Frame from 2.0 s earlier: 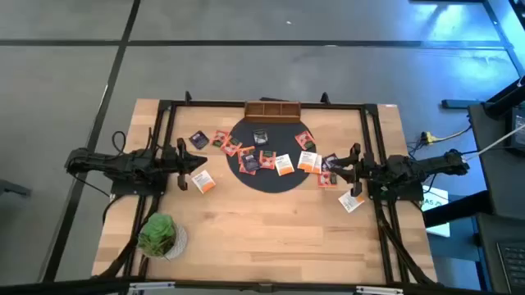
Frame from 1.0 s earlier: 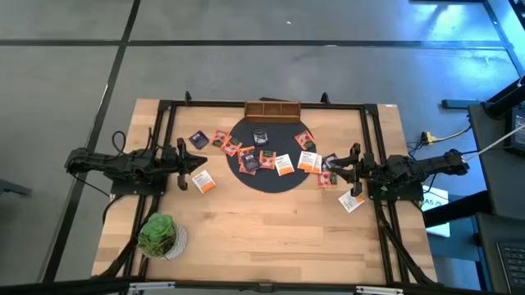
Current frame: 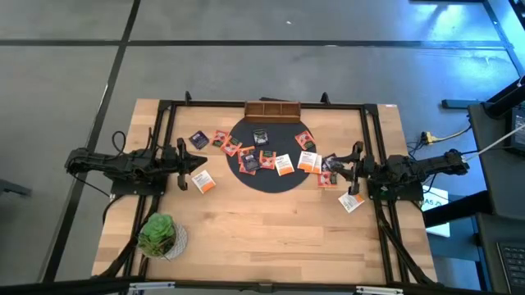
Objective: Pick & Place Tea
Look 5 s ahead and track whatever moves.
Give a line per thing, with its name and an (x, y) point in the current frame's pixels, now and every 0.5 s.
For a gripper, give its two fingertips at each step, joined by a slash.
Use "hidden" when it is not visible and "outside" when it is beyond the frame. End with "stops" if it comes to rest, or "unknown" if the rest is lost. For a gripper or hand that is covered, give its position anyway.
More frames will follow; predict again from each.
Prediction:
robot's left gripper: (208, 159)/(208, 160) (208, 159)/(208, 160) (208, 159)/(208, 159) (205, 153)/(204, 154) (201, 147)/(201, 148) (200, 144)/(200, 144) (233, 143)/(233, 143) (285, 152)/(285, 152) (305, 170)/(305, 170) stops
robot's right gripper: (330, 165)/(331, 158) (331, 167)/(331, 161) (340, 147)/(339, 142) (342, 146)/(340, 141) (327, 141)/(330, 140) (311, 156)/(318, 158) (313, 153)/(319, 155) (314, 151)/(320, 152) (315, 148)/(321, 150) (313, 152)/(319, 154) (310, 154)/(317, 156)

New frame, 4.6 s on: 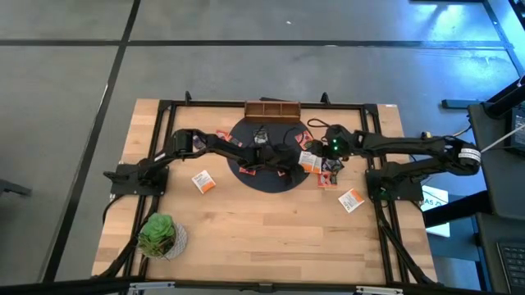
white and orange tea packet: (307, 161) (306, 161) (306, 160) (306, 160) (305, 158) (298, 120) (290, 102) (283, 102) (287, 100) (290, 104) (291, 106)
robot's left gripper: (303, 167)/(304, 168) (301, 167)/(301, 167) (301, 167)/(301, 168) (300, 167)/(301, 168) (300, 166)/(301, 166) (286, 141)/(286, 141) (271, 144)/(271, 145) (272, 145)/(272, 145) (272, 145)/(272, 146) (272, 145)/(272, 146) (266, 150)/(266, 151)
robot's right gripper: (312, 152)/(319, 154) (308, 154)/(315, 155) (306, 154)/(312, 155) (308, 155)/(310, 155) (309, 153)/(310, 153) (303, 113)/(303, 113) (292, 99)/(292, 99) (288, 97)/(288, 97) (290, 96)/(291, 95) (290, 96)/(292, 94) (283, 106)/(286, 102)

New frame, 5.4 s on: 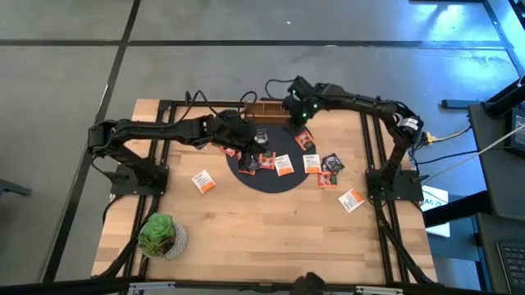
robot's left gripper: (266, 150)/(266, 150) (260, 154)/(260, 155) (262, 164)/(262, 165) (274, 161)/(274, 161) (279, 159)/(279, 159) (279, 158)/(279, 159) (277, 153)/(280, 158) (290, 145)/(293, 151) (300, 141)/(301, 143) stops
robot's right gripper: (287, 131)/(290, 127) (281, 142)/(284, 137) (277, 146)/(279, 141) (302, 153)/(305, 149) (304, 147)/(307, 144) (295, 148)/(302, 142) (293, 144)/(303, 138) (306, 144)/(316, 139) (311, 143)/(322, 141) (310, 144)/(320, 143) (306, 145)/(317, 145)

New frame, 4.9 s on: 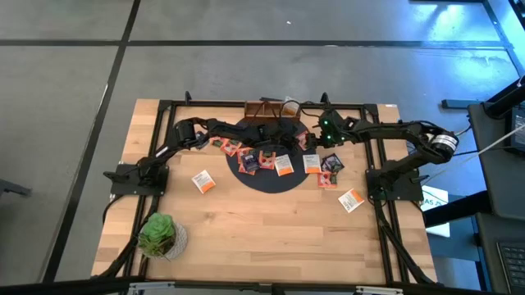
red tea packet: (305, 140) (305, 140) (305, 140) (305, 140) (306, 138) (311, 138) (313, 138) (313, 138) (314, 139) (317, 135) (311, 140)
robot's right gripper: (306, 144)/(317, 144) (304, 143)/(315, 143) (306, 143)/(312, 143) (308, 143)/(310, 143) (312, 141)/(313, 141) (317, 141)/(318, 141) (320, 140)/(321, 140) (319, 139)/(320, 139) (320, 140)/(320, 139) (322, 134)/(322, 134) (318, 130)/(318, 130)

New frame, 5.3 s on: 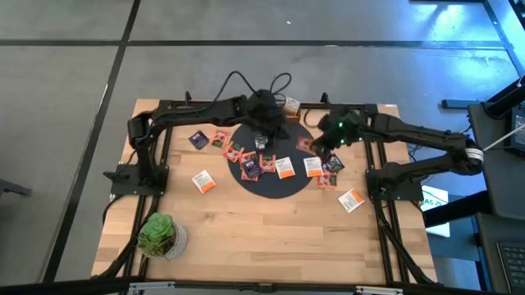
red tea packet: (306, 145) (298, 160) (290, 164) (287, 163) (285, 161) (283, 160) (283, 156) (283, 150) stops
robot's left gripper: (288, 138)/(288, 139) (287, 154)/(286, 159) (288, 159)/(286, 164) (287, 160)/(287, 163) (286, 155)/(286, 155) (283, 155)/(283, 155) (278, 145)/(277, 145) (276, 135)/(276, 136) (276, 143)/(276, 143) stops
robot's right gripper: (313, 146)/(313, 146) (304, 158)/(304, 158) (295, 162)/(296, 161) (295, 161)/(295, 161) (294, 161)/(294, 161) (294, 165)/(296, 161) (293, 151)/(295, 145) (291, 145)/(293, 138) (289, 135)/(292, 129) (291, 149)/(294, 138) (292, 150)/(295, 139)

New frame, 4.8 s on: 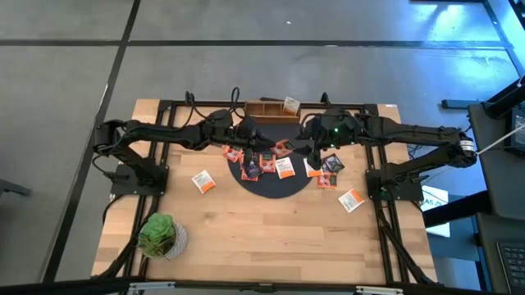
red tea packet: (283, 147) (284, 145) (285, 136) (287, 123) (284, 111) (277, 102) (275, 104) stops
robot's left gripper: (276, 145)/(276, 145) (277, 141)/(277, 141) (277, 141)/(277, 141) (261, 142)/(262, 146) (247, 129)/(248, 132) (243, 120)/(245, 124) (241, 119)/(243, 122) (240, 119)/(242, 122) (240, 119)/(242, 122) (240, 119)/(242, 122) (246, 124)/(248, 128)
robot's right gripper: (294, 151)/(296, 139) (291, 146)/(293, 140) (292, 142)/(292, 142) (295, 125)/(295, 125) (287, 110)/(287, 110) (281, 101)/(281, 101) (279, 104)/(279, 104) (278, 103)/(278, 103) (278, 104)/(278, 102) (282, 88)/(283, 85) (267, 112)/(267, 110)

